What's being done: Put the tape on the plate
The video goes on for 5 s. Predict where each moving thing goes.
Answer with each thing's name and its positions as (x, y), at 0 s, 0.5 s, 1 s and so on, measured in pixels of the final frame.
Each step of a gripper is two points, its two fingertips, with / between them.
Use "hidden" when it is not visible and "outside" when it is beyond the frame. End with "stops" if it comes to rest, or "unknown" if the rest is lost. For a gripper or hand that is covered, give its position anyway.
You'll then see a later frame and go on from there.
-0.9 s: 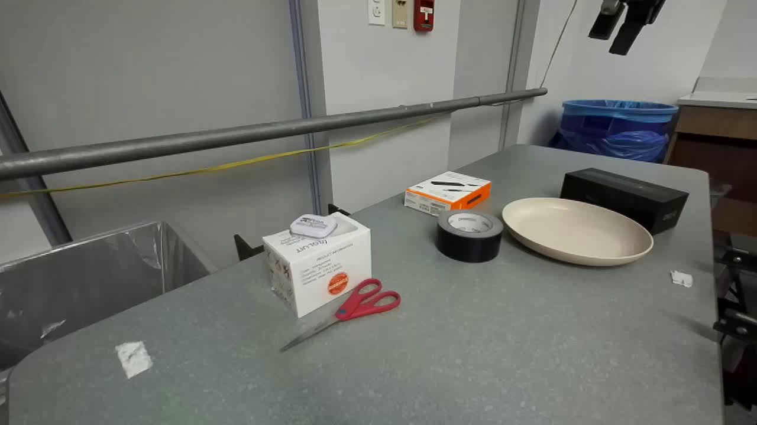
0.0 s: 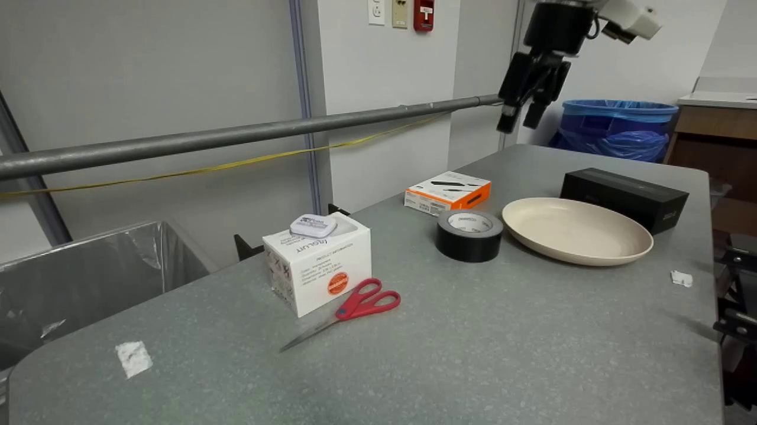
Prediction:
black duct tape roll: (470, 235) (470, 235) (470, 235) (470, 235) (470, 235) (468, 234) (456, 225) (481, 211) (531, 195) (553, 208) (551, 222)
robot gripper: (504, 131)/(530, 127) (492, 152)/(519, 146) (479, 173)/(508, 164) (473, 193)/(501, 181) (471, 212)/(497, 198) (466, 223)/(482, 213) (463, 216)/(472, 211) (491, 202)/(499, 199) (541, 187)/(549, 183) (561, 200)/(569, 195) (551, 210)/(566, 202)

